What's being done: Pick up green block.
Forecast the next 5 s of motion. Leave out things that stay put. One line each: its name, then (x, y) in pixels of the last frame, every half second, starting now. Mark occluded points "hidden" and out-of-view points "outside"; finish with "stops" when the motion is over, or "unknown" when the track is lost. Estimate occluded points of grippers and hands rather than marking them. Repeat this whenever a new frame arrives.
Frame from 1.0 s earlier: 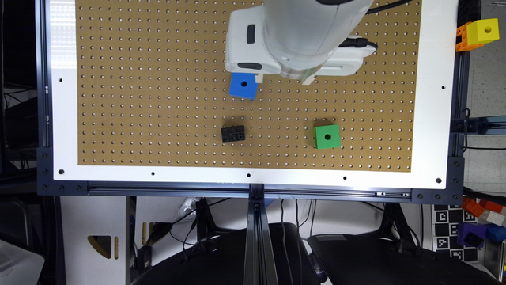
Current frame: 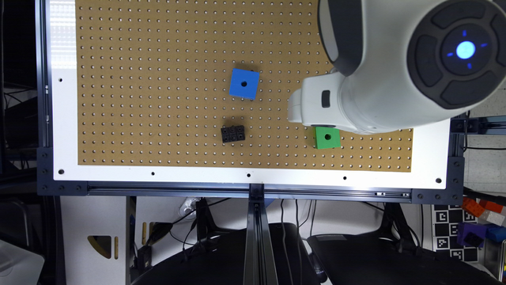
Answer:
gripper: (333, 118) (336, 118) (338, 130) (333, 135) (328, 134) (331, 137) (328, 143) (328, 142) (326, 142) (331, 143) (337, 144)

